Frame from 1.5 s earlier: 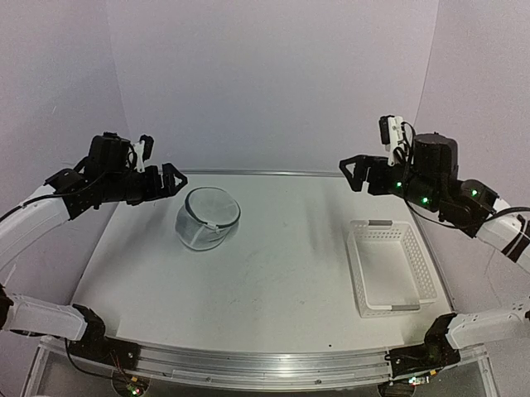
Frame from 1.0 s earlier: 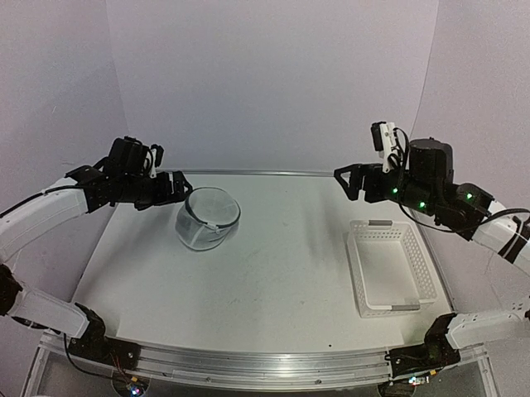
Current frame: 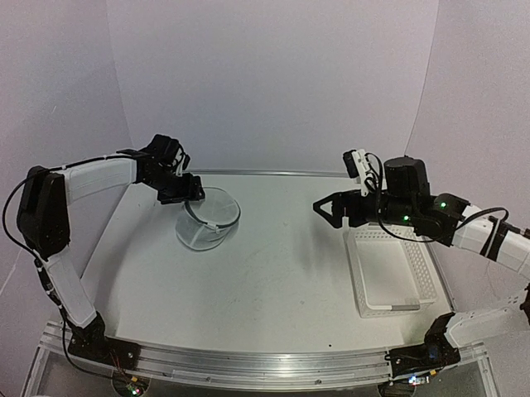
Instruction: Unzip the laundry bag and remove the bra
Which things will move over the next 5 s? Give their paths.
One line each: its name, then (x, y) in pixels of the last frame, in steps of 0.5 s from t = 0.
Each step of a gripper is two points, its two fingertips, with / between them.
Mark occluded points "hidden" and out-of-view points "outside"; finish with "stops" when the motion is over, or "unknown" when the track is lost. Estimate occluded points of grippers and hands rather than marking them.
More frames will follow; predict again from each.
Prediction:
white mesh laundry bag: (208, 218) (208, 221) (208, 224) (214, 231) (219, 236) (225, 242) (228, 245) (228, 245) (227, 246) (232, 249) (240, 251)
robot's left gripper: (182, 200)/(204, 197) (193, 203)/(198, 202) (198, 207)/(199, 207) (203, 208)/(203, 208) (205, 217)/(206, 216) (210, 220)/(211, 219) (214, 222)/(214, 221) (214, 222)/(214, 221) (214, 223)/(214, 222) (215, 227)/(216, 226) (224, 230)/(224, 229)
robot's right gripper: (314, 206)/(339, 201) (308, 212)/(331, 208) (302, 226)/(324, 219) (299, 249)/(312, 233) (266, 272)/(278, 253) (254, 272)/(269, 257) (241, 268)/(254, 256) (237, 265)/(246, 258) (240, 262)/(242, 260) (246, 267)/(246, 266) (252, 268)/(252, 268)

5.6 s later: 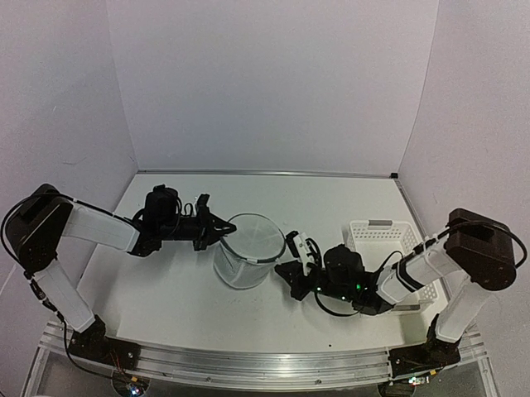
robot's left gripper: (234, 228)/(235, 228) (241, 228)/(242, 228) (243, 230)/(246, 225) (218, 221)/(237, 212) (202, 244)/(221, 232) (217, 249)/(233, 234) (230, 244)/(235, 239) (233, 241)/(234, 240) (233, 240)/(234, 239) (232, 238)/(233, 238) (229, 229)/(231, 228)
robot's right gripper: (277, 267)/(277, 267) (295, 264)/(296, 263) (291, 274)/(291, 274) (269, 271)/(269, 270) (244, 273)/(244, 273) (239, 274)/(239, 274) (239, 275)/(239, 275) (256, 280)/(257, 280) (286, 271)/(286, 271) (291, 268)/(291, 268) (270, 278)/(270, 278)

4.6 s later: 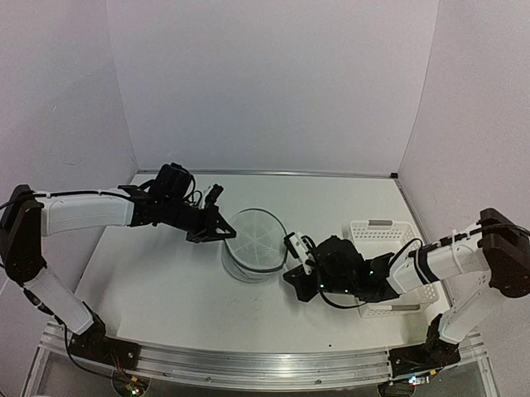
white mesh laundry bag: (254, 246) (248, 244) (243, 243) (243, 244) (243, 244) (243, 244) (244, 244) (247, 247) (248, 250) (250, 245) (248, 245)
robot's left gripper: (233, 234)/(234, 234) (220, 219)/(229, 214) (198, 219)/(213, 210) (213, 249)/(226, 236) (218, 252)/(231, 238) (210, 254)/(225, 241) (217, 260)/(230, 249) (228, 249)/(229, 249) (230, 250)/(231, 249) (232, 240)/(233, 239) (231, 231)/(234, 230)
robot's right gripper: (285, 277)/(285, 277) (258, 277)/(258, 277) (238, 268)/(239, 268) (233, 273)/(234, 273) (232, 273)/(233, 273) (234, 271)/(235, 271) (234, 271)/(235, 271) (241, 276)/(241, 276) (264, 276)/(264, 276) (289, 256)/(289, 256) (281, 271)/(281, 271)

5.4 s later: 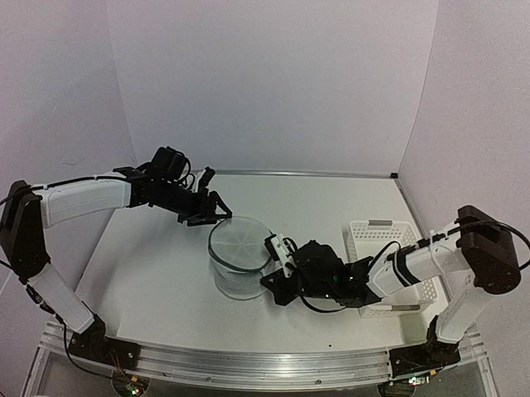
white mesh laundry bag: (241, 257) (227, 257) (229, 256) (236, 259) (237, 260) (240, 262) (241, 257) (243, 249) (251, 251) (247, 250) (246, 252)
robot's left gripper: (217, 220)/(231, 215) (196, 219)/(214, 211) (199, 257)/(214, 243) (208, 260)/(220, 244) (213, 259)/(220, 250) (218, 257)/(219, 257) (222, 248)/(222, 247) (229, 235)/(229, 235) (222, 230)/(231, 226) (199, 224)/(215, 216) (204, 248)/(218, 237)
robot's right gripper: (262, 281)/(262, 281) (231, 277)/(232, 277) (230, 273)/(230, 272) (224, 277)/(225, 277) (223, 279)/(224, 279) (232, 285)/(232, 285) (262, 282)/(262, 281) (280, 268)/(280, 267) (262, 280)/(262, 279) (233, 274)/(233, 274) (225, 275)/(225, 275)

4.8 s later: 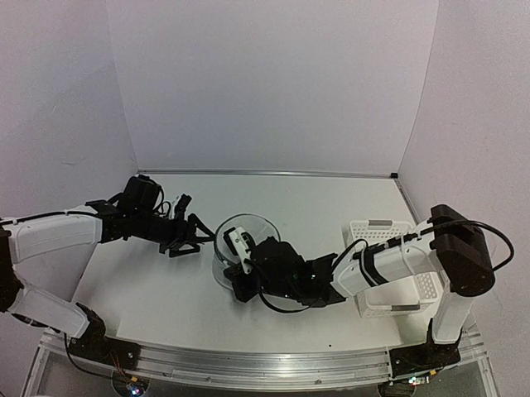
robot's left gripper: (199, 247)/(214, 237) (211, 255)/(224, 245) (221, 248)/(222, 248) (223, 249)/(223, 249) (228, 247)/(228, 247) (226, 246)/(227, 246) (227, 245)/(228, 245) (230, 244)/(231, 244) (231, 247)/(231, 247) (227, 247)/(234, 244) (206, 212)/(217, 207)
robot's right gripper: (226, 273)/(226, 273) (225, 275)/(225, 275) (229, 281)/(230, 281) (253, 283)/(253, 283) (266, 272)/(266, 272) (262, 288)/(272, 280) (284, 253)/(300, 243) (281, 241)/(297, 236) (274, 246)/(279, 245) (273, 243)/(274, 243) (271, 239)/(272, 239)

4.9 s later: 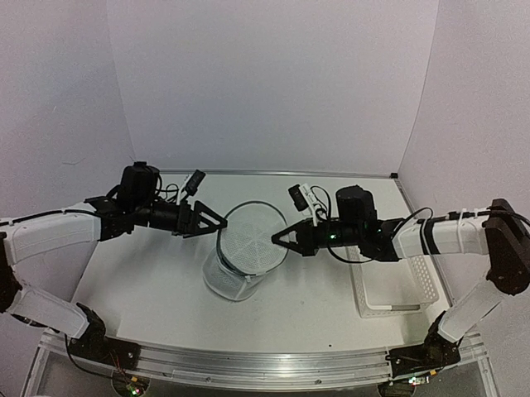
white mesh laundry bag: (245, 251) (237, 266) (237, 266) (237, 267) (238, 273) (240, 281) (243, 285) (246, 288) (248, 289) stops
robot's left gripper: (216, 226)/(226, 223) (198, 217)/(212, 210) (204, 241)/(221, 234) (214, 242)/(231, 238) (225, 238)/(225, 238) (215, 234)/(215, 234) (211, 242)/(211, 242) (214, 245)/(214, 245) (218, 248)/(218, 248) stops
robot's right gripper: (273, 239)/(273, 239) (260, 261)/(261, 260) (255, 272)/(255, 270) (258, 283)/(258, 281) (263, 292)/(263, 284) (289, 289)/(294, 267) (274, 269)/(287, 247) (240, 263)/(256, 250) (239, 270)/(253, 265) (242, 262)/(258, 257) (245, 263)/(261, 258)

